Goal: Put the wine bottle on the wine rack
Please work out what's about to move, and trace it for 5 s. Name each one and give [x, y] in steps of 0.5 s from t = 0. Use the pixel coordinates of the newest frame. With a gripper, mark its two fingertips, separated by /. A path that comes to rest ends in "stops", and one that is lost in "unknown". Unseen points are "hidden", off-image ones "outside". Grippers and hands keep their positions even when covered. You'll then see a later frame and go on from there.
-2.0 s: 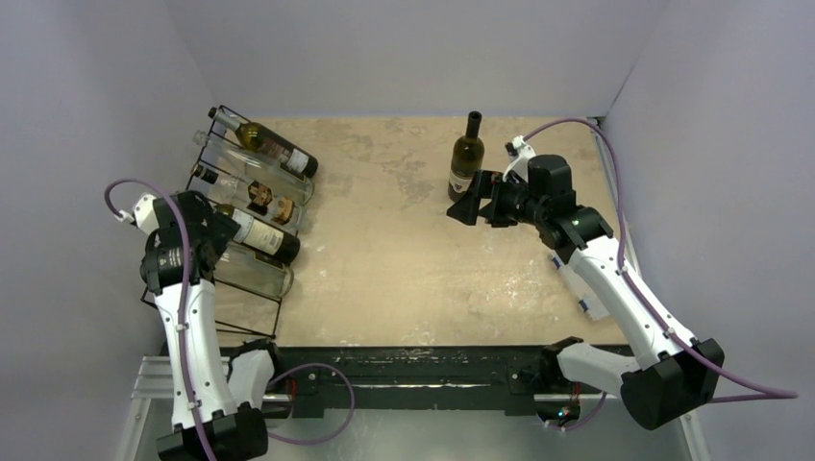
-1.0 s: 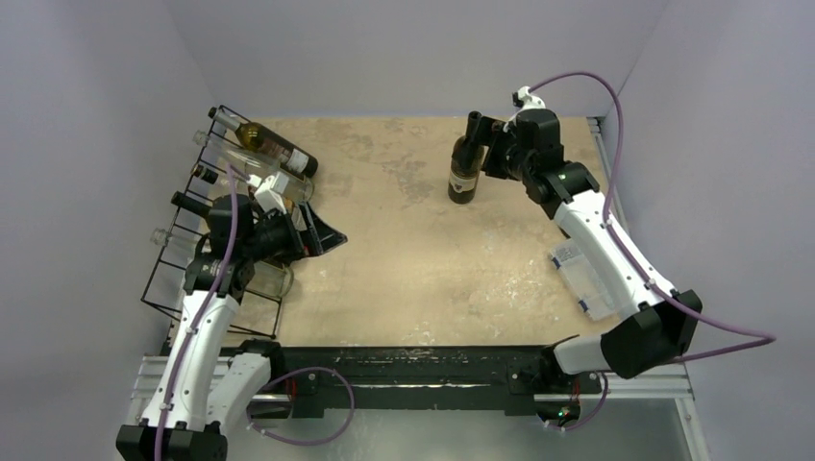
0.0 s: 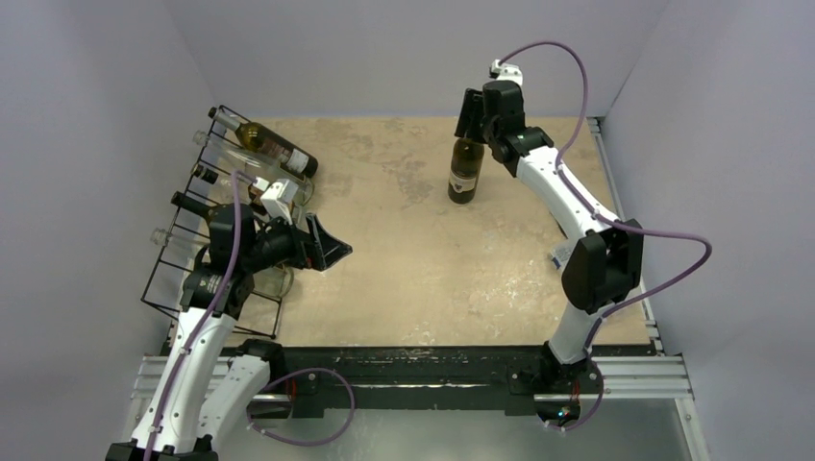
dark green wine bottle with white label: [466, 162] [461, 172] [452, 207] [428, 253] [418, 284] [415, 290] [414, 299] [414, 300] [413, 298] [410, 296] [404, 294]
robot's left gripper: [324, 242]/[350, 247] [323, 241]/[349, 245] [319, 239]/[345, 241] [336, 243]/[359, 251] [375, 261]/[402, 277] [414, 247]/[443, 274] [424, 256]/[452, 290] [423, 258]/[449, 290] [424, 260]/[445, 287] [420, 257]/[442, 284] [417, 254]/[439, 281]
robot's right gripper: [461, 123]/[487, 127] [470, 127]/[482, 129] [469, 159]/[480, 161] [447, 202]/[455, 203] [440, 229]/[446, 231] [443, 237]/[448, 239] [445, 241]/[449, 242] [445, 242]/[449, 244] [445, 242]/[449, 243] stops

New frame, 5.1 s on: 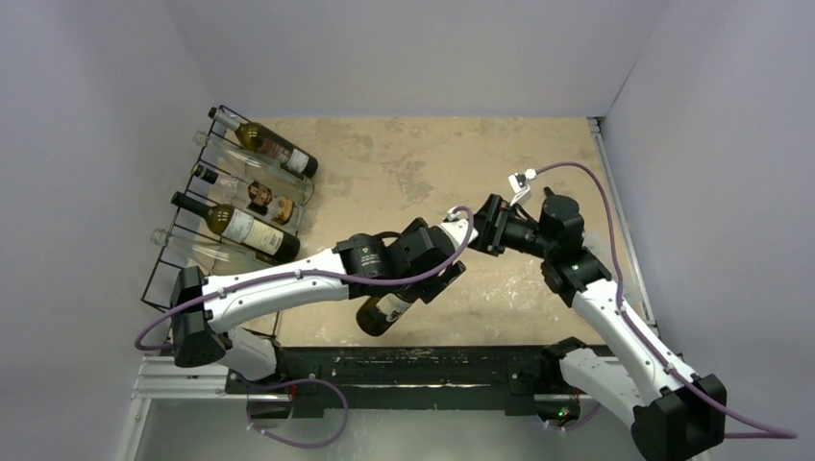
dark green wine bottle with white label: [402, 293] [385, 291] [354, 279] [303, 271] [257, 275] [239, 285] [233, 288] [231, 291] [230, 296] stops
robot's left gripper: [412, 253]/[435, 279] [392, 255]/[415, 279] [356, 248]/[383, 270] [282, 235]/[318, 242] [220, 256]/[257, 244] [202, 280]/[232, 256] [196, 286]/[222, 259] [191, 296]/[214, 266] [195, 302]/[215, 272] [195, 305]/[212, 274] [193, 312]/[214, 275]
robot's right gripper: [442, 234]/[455, 239] [442, 234]/[457, 239] [441, 229]/[455, 234] [439, 228]/[454, 233] [438, 227]/[453, 233] [438, 227]/[453, 233] [437, 228]/[452, 236] [432, 217]/[449, 223] [432, 222]/[449, 229] stops

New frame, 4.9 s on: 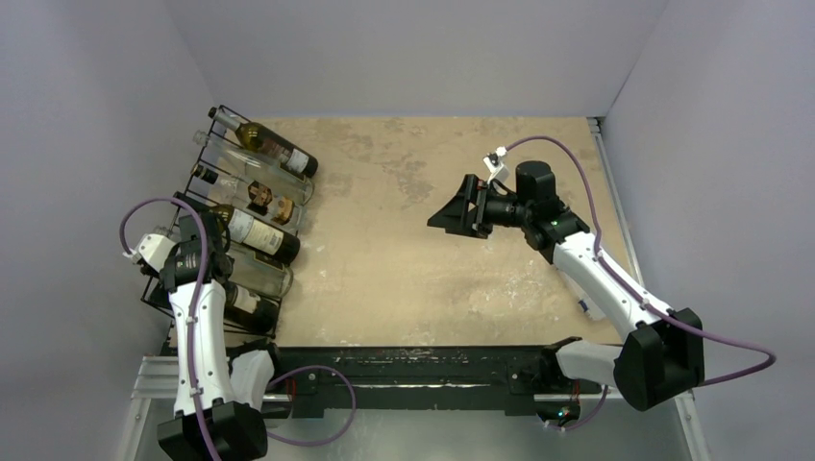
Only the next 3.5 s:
robot's left gripper: [194, 311]/[214, 275] [196, 314]/[218, 274] [211, 273]/[238, 236] [257, 223]/[286, 205] [322, 202]/[350, 221] [271, 199]/[308, 232] [232, 204]/[277, 233] [228, 203]/[274, 229]
robot's right gripper: [429, 221]/[446, 229] [429, 221]/[447, 228] [438, 210]/[461, 212] [464, 195]/[495, 192] [511, 180]/[551, 172] [636, 195]/[687, 194] [656, 197]/[707, 205] [669, 201]/[719, 210]

